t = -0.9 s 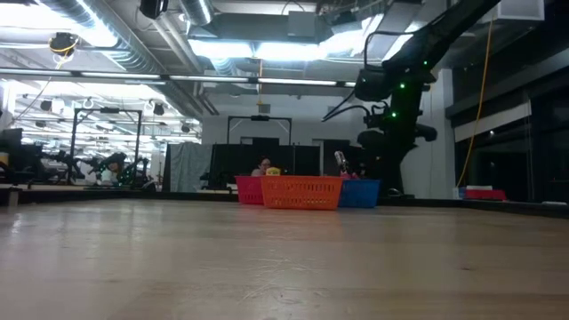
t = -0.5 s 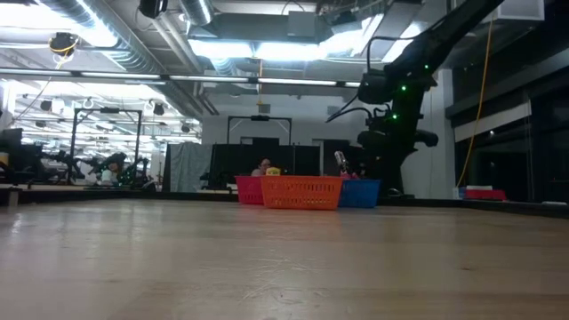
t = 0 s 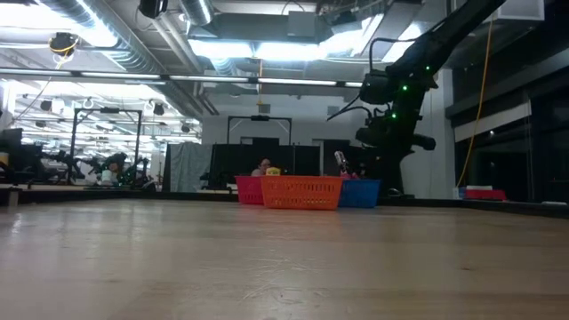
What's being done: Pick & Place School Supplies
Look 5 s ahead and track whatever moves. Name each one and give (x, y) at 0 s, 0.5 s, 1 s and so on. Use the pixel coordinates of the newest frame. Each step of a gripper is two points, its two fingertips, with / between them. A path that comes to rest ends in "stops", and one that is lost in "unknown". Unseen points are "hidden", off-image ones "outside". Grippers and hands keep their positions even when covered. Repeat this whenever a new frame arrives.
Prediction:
blue plastic basket: (349, 193) (345, 193) (343, 193) (342, 193) (340, 193) stops
robot's left gripper: outside outside outside outside outside outside outside (180, 57)/(178, 48) (152, 70)/(148, 61) (150, 90)/(146, 79) (149, 90)/(146, 77)
robot's right gripper: (389, 176)/(389, 176) (380, 182)/(380, 182) (373, 178)/(373, 178) (383, 182)/(383, 182) (373, 190)/(373, 190) (381, 167)/(381, 167) (400, 61)/(401, 62) outside outside (441, 39)/(441, 42) (470, 46)/(469, 49)

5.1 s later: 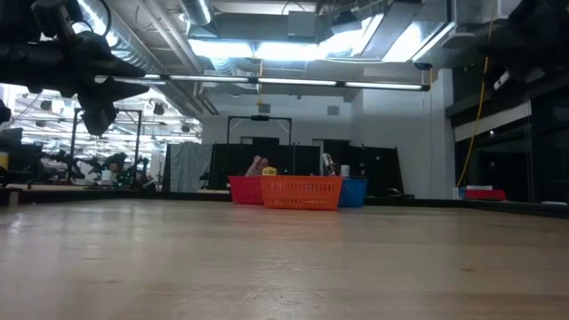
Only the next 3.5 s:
robot's right gripper: (480, 41)/(478, 44) (501, 58)/(497, 61) (461, 65)/(460, 66) stops

